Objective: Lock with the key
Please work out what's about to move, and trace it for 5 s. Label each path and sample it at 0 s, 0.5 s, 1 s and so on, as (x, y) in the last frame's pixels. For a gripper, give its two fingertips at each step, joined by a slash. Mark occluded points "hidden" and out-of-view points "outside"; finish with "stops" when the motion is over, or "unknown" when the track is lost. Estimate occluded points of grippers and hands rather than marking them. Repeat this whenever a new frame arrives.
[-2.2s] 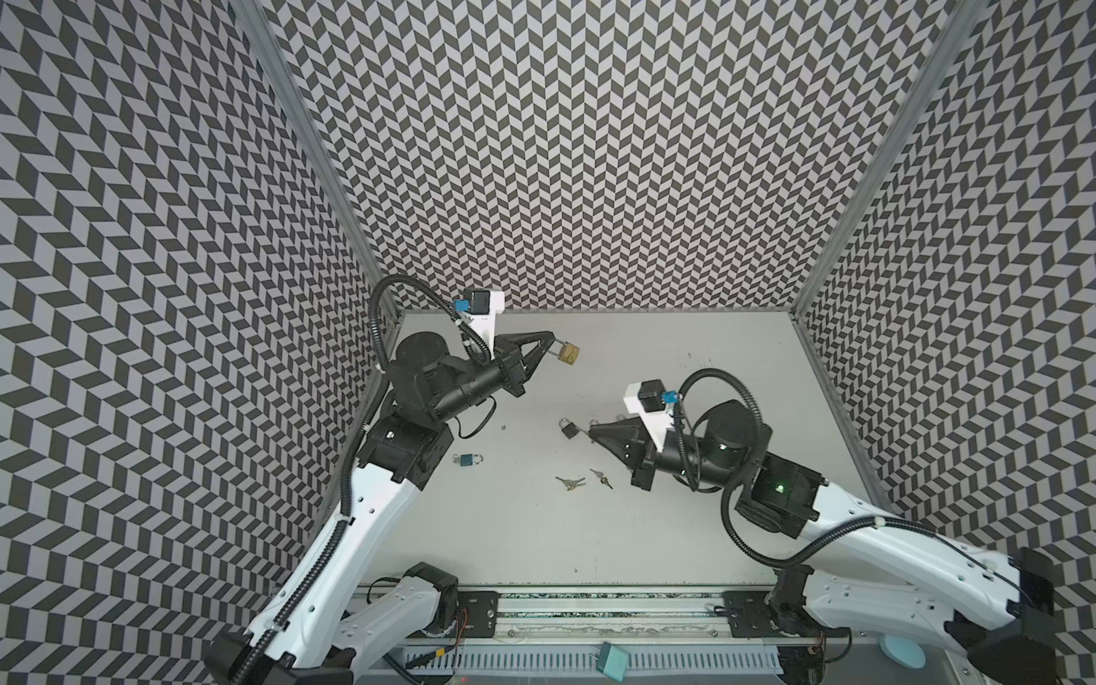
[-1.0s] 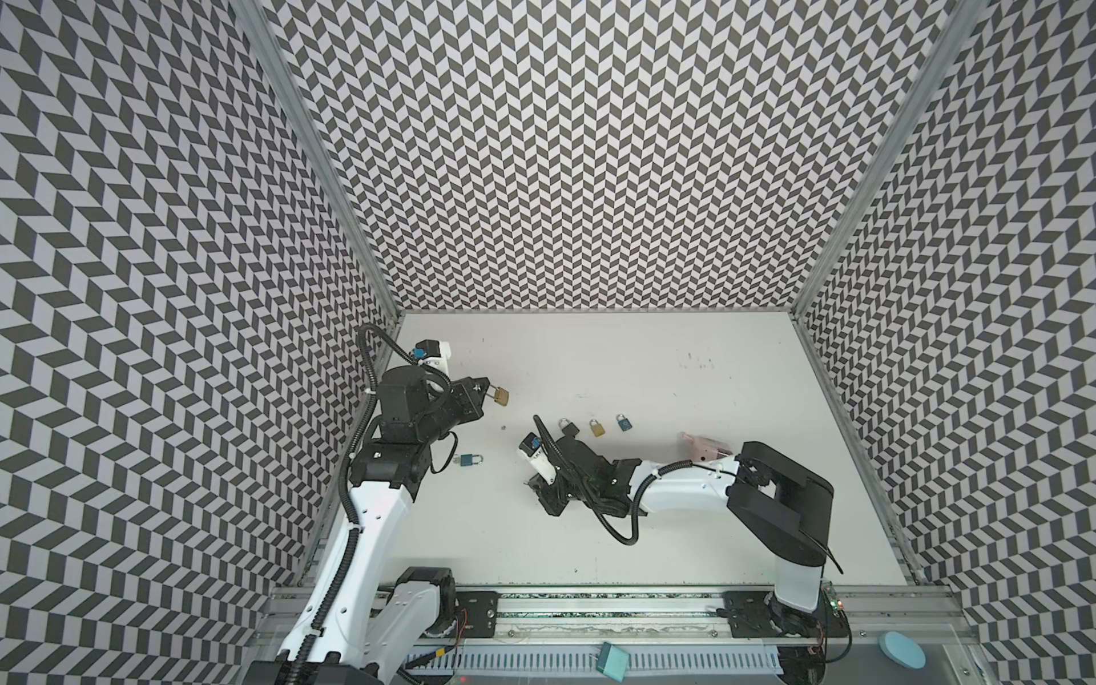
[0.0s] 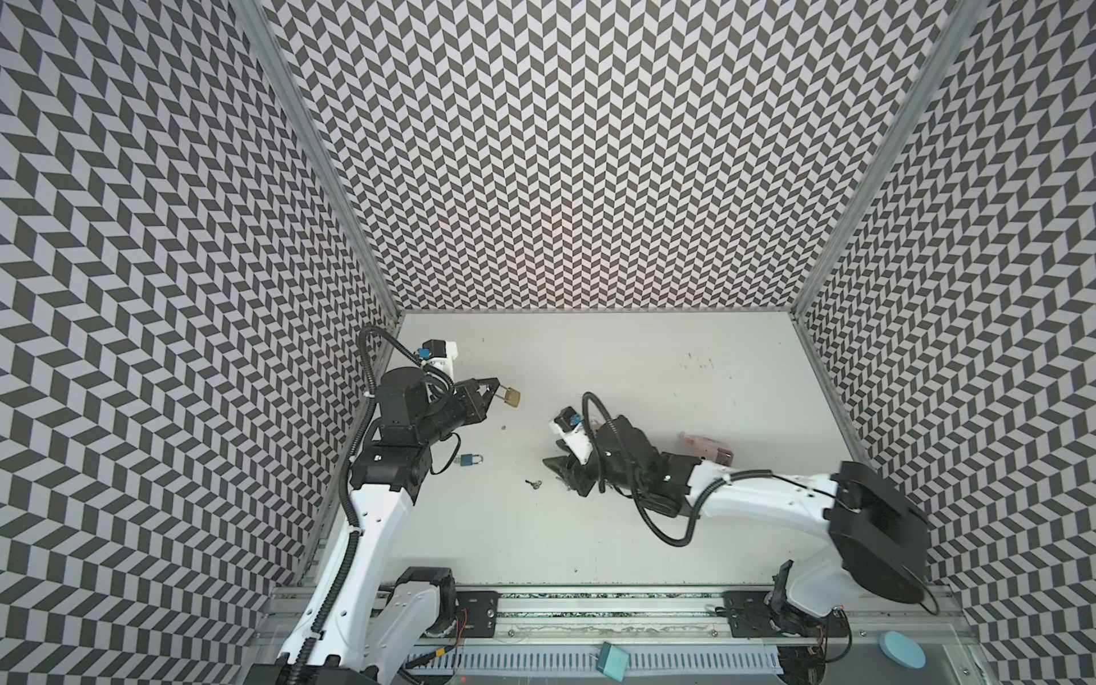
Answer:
large brass padlock: (510, 397) (574, 413) (596, 418) (596, 420) (596, 421) (589, 416) (566, 419) (540, 429) (536, 433) hidden hidden
left gripper: (500, 382)/(498, 389) (567, 396)/(565, 403) (589, 399)/(587, 406) (591, 399)/(589, 406) (592, 399)/(591, 406) (570, 380)/(560, 406) (527, 377)/(521, 412) (481, 387)/(486, 420) (472, 394)/(479, 425) (460, 396)/(467, 424) (441, 396)/(448, 420)
right gripper: (553, 444)/(545, 462) (609, 406)/(586, 440) (606, 403)/(588, 436) (601, 413)/(592, 428) (600, 418)/(593, 428) (594, 414)/(586, 426) (572, 420)/(564, 431) (543, 432)/(536, 441) (538, 434)/(531, 442) (531, 429)/(522, 442) (519, 424)/(509, 444)

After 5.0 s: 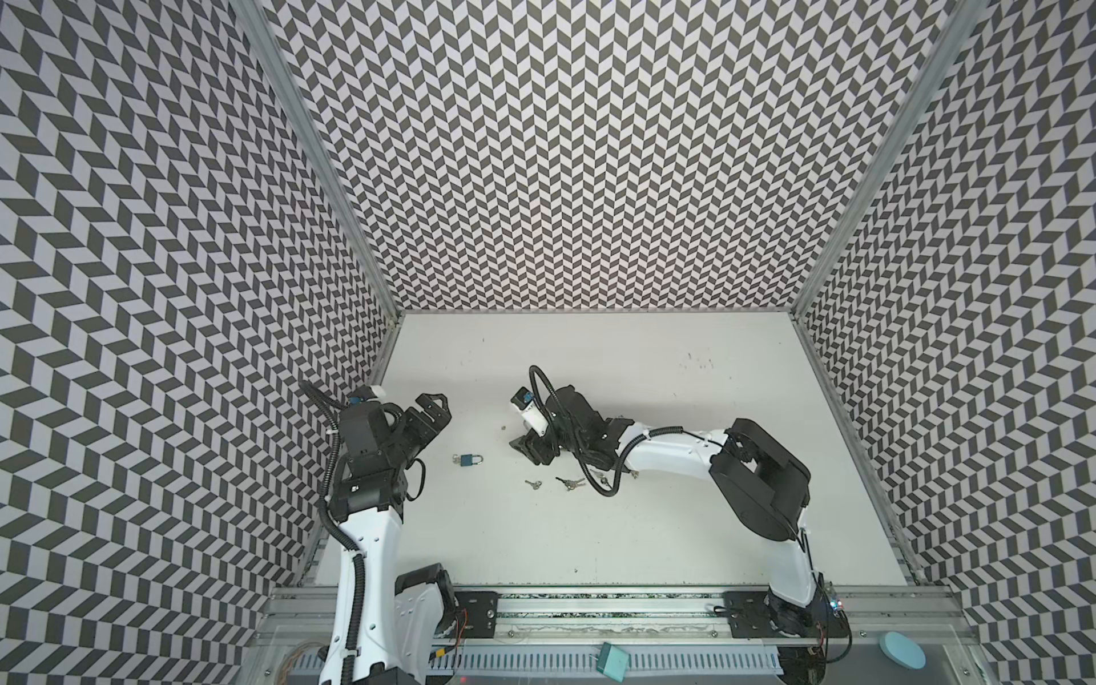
blue padlock: (469, 459) (469, 459) (469, 459) (469, 459) (469, 459) (471, 459) (507, 457) (559, 460) (595, 451) (622, 441) (618, 430)
small silver key: (455, 459) (455, 459) (455, 459) (455, 459) (455, 459) (457, 459) (495, 456) (547, 456) (584, 445) (613, 437) hidden
left gripper: (442, 396)/(449, 420) (426, 401)/(434, 420) (411, 406)/(420, 421) (414, 406)/(421, 420) (416, 406)/(423, 420) (425, 402)/(430, 417) (448, 389)/(446, 412) (496, 385)/(487, 414) (550, 389)/(534, 423) (596, 398)/(580, 433) (611, 423)/(613, 442)
right gripper: (521, 423)/(510, 444) (492, 437)/(485, 456) (462, 450)/(459, 468) (466, 454)/(462, 469) (466, 454)/(462, 469) (467, 454)/(464, 469) (506, 452)/(502, 465) (559, 455)/(553, 467) (594, 446)/(587, 457) (621, 435)/(615, 446) (617, 423)/(615, 436)

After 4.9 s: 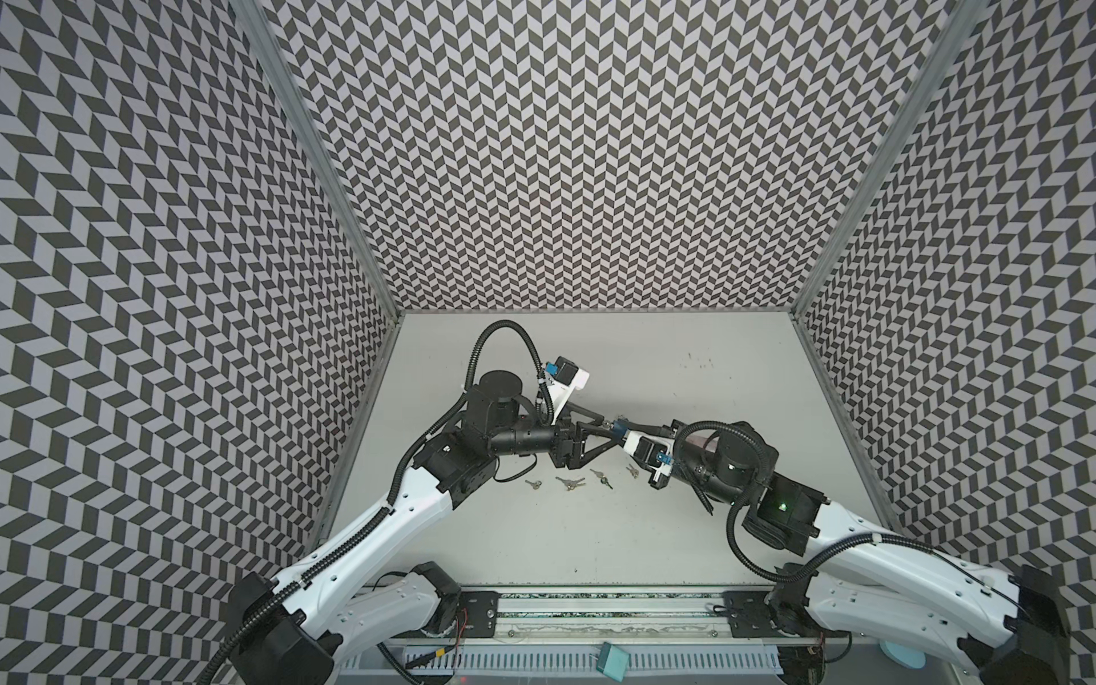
blue padlock: (618, 430) (618, 432) (618, 432) (585, 400) (582, 393) (595, 404) (599, 411) (601, 414) stops
left gripper: (610, 421)/(613, 444) (616, 428)/(615, 437) (618, 430)/(615, 437) (581, 396)/(579, 402) (576, 388)/(575, 395) (588, 400)/(588, 407) (594, 407)/(594, 414) (596, 410)/(596, 416) stops
right gripper: (616, 423)/(615, 435) (620, 425)/(615, 438) (620, 425)/(615, 438) (640, 398)/(615, 450) (645, 369)/(629, 399) (609, 399)/(611, 420) (608, 407)/(608, 416) stops

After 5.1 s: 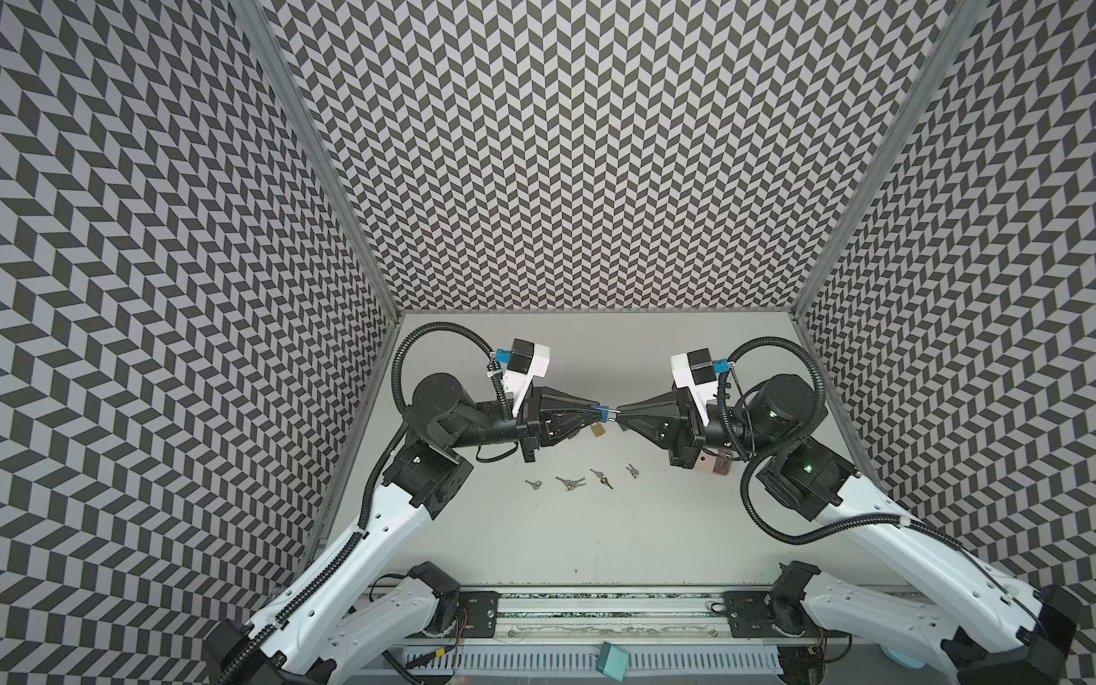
right gripper: (615, 409)/(615, 418) (620, 404)/(620, 413) (616, 406)/(616, 413) (617, 407)/(617, 416) (619, 404)/(619, 420) (617, 404)/(618, 440) (622, 403)/(623, 444) (628, 402)/(629, 445) (631, 404)/(631, 445) (618, 420)/(620, 441) (620, 423)/(623, 433)

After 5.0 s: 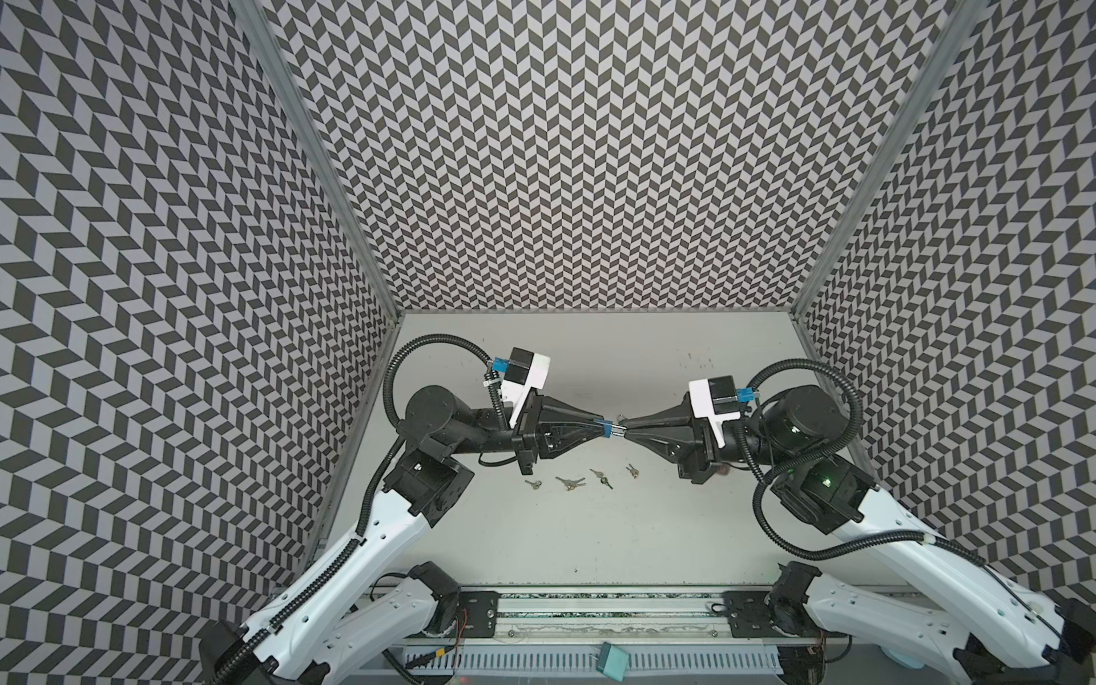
blue padlock: (611, 428) (611, 427) (611, 426) (610, 425) (611, 425) (614, 422) (618, 418) (616, 419) (617, 414) (627, 404) (639, 402)
small silver key: hidden hidden hidden hidden hidden hidden (597, 416) (596, 417) (595, 410) (589, 395) (582, 382)
left gripper: (606, 423)/(606, 432) (606, 422)/(606, 431) (604, 421)/(604, 429) (603, 420)/(603, 428) (604, 420)/(604, 428) (597, 408)/(599, 428) (584, 385)/(589, 426) (592, 396)/(592, 424) (596, 407)/(596, 414) (588, 396)/(587, 403) (581, 385)/(579, 392)
right gripper: (620, 423)/(623, 433) (618, 423)/(620, 432) (618, 423)/(618, 433) (616, 423)/(616, 433) (614, 422)/(615, 431) (617, 419)/(619, 428) (625, 415)/(626, 425) (623, 416)/(625, 426) (625, 413)/(625, 421) (636, 403)/(635, 411) (647, 401)/(645, 409)

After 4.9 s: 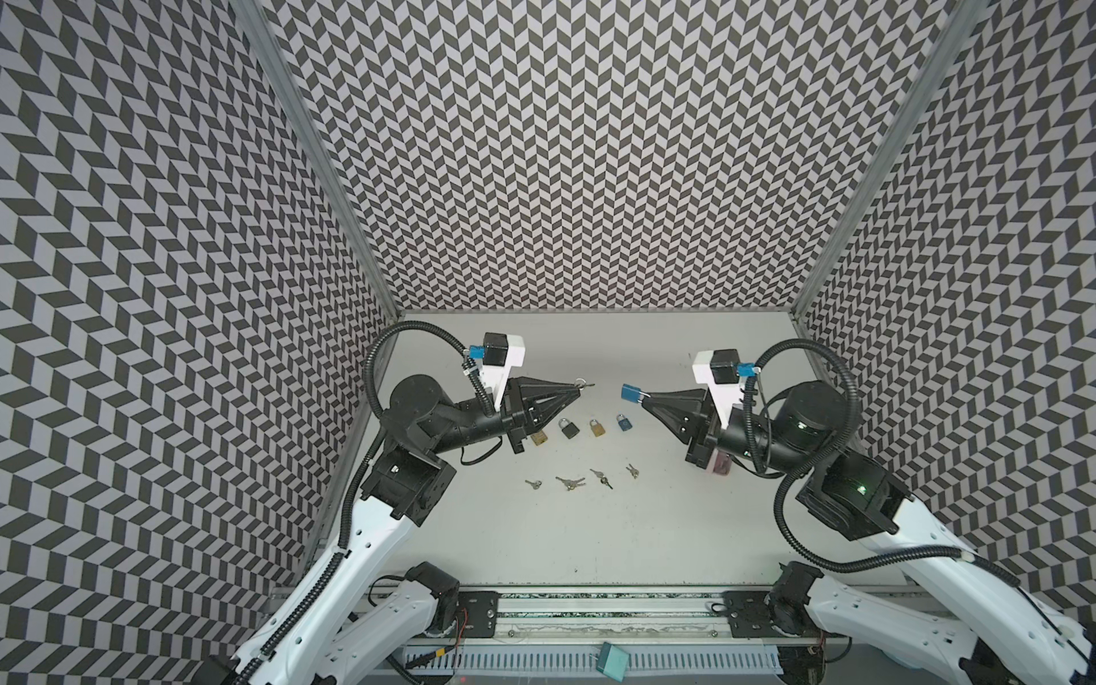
blue padlock: (635, 396) (656, 426) hidden hidden hidden (651, 425) stops
small silver key: (584, 384) (575, 375) (584, 384) (577, 380) (577, 380) (577, 380) (578, 384) (578, 387) (565, 384) (553, 382) (543, 380)
left gripper: (582, 387)/(581, 394) (575, 377)/(574, 384) (587, 385)/(584, 392) (579, 384)/(577, 390) (579, 384)/(577, 390) (579, 384)/(577, 390) (579, 387)/(577, 393) (580, 388)/(578, 395) (567, 386)/(565, 393) (555, 384)/(553, 391) (545, 382)/(543, 389)
right gripper: (644, 396)/(642, 402) (659, 425)/(658, 433) (649, 416)/(646, 423) (649, 416)/(646, 423) (649, 416)/(647, 423) (642, 411)/(656, 426) (650, 407)/(662, 427) (657, 419)/(662, 433) stops

